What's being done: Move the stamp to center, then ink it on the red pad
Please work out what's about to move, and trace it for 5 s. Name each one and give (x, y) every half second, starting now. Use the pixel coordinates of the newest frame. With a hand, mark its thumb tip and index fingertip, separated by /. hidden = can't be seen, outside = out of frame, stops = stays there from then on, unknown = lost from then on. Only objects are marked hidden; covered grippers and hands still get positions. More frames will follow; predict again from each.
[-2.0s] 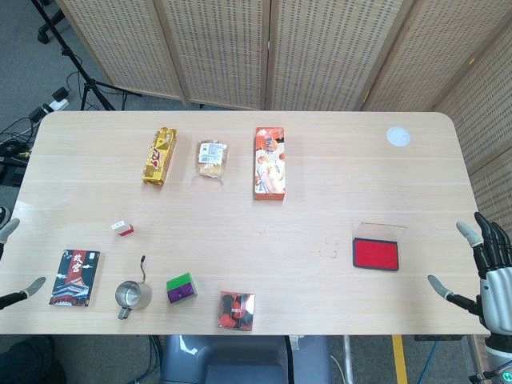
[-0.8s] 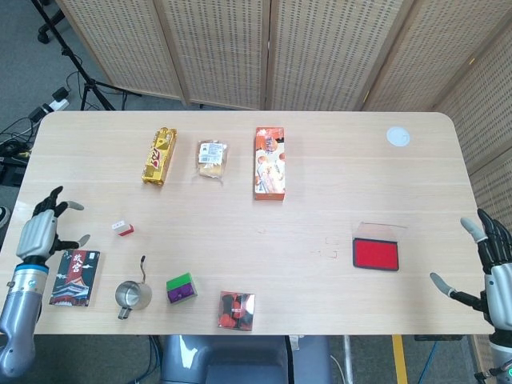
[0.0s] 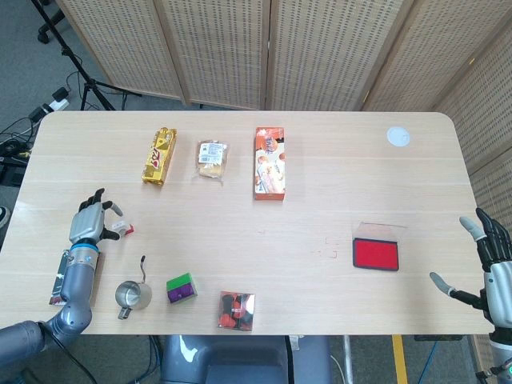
small red and white stamp: (122, 228) (122, 228) (125, 223) (171, 213) (234, 217) (252, 222) (252, 228) stops
left robot hand: (124, 229)/(122, 214) (122, 229)/(121, 221) (123, 224)/(123, 217) (169, 215)/(171, 207) (232, 219)/(236, 211) (249, 224)/(254, 215) (249, 232)/(254, 221) (248, 233)/(253, 218) (233, 225)/(237, 189) (161, 204)/(155, 145) (92, 228)/(69, 167)
right robot hand: (431, 274)/(461, 218) (431, 273)/(462, 217) (431, 273)/(462, 217) (434, 269)/(463, 214) (442, 265)/(473, 210) (444, 263)/(476, 209) (445, 263)/(478, 208) (446, 263)/(479, 208) (445, 264)/(477, 209) (435, 263)/(459, 206) (385, 246)/(387, 187)

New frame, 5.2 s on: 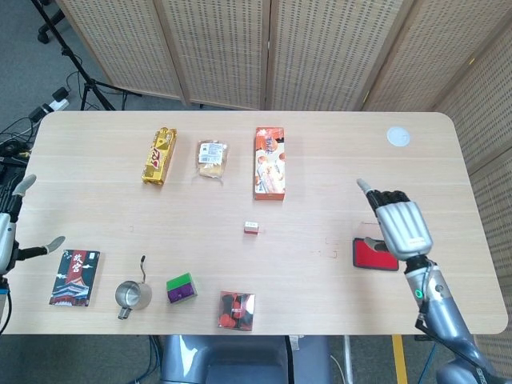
small red and white stamp: (251, 228) (251, 228) (251, 228) (251, 228) (251, 228) (251, 228) (252, 228) (253, 226) (285, 229) (350, 239) (379, 245)
left robot hand: (64, 238)/(34, 176) (56, 233)/(23, 172) (55, 231)/(21, 170) (54, 230)/(21, 170) (50, 228)/(14, 168) (49, 227)/(13, 167) (49, 228)/(14, 168) (52, 229)/(18, 168) (58, 232)/(27, 171) (65, 236)/(38, 176) (69, 237)/(44, 178)
right robot hand: (366, 239)/(358, 180) (299, 230)/(292, 193) (271, 232)/(268, 209) (261, 232)/(259, 216) (257, 232)/(255, 219) (255, 232)/(254, 220) (254, 231)/(253, 220) (255, 228)/(253, 220) (289, 231)/(287, 223) (356, 241)/(354, 233) (384, 247)/(384, 239)

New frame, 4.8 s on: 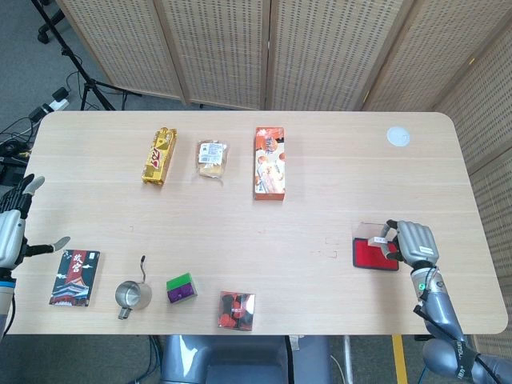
small red and white stamp: (378, 242) (382, 248) (382, 250) (382, 246) (346, 242) (315, 245) (316, 248) (314, 251) stops
right robot hand: (382, 245)/(382, 237) (386, 250)/(386, 242) (386, 253)/(386, 245) (386, 249)/(388, 241) (353, 245)/(352, 237) (322, 246)/(320, 239) (322, 249)/(319, 242) (320, 253)/(318, 246) (320, 254)/(318, 247) (320, 261)/(314, 238) (328, 259)/(322, 222)

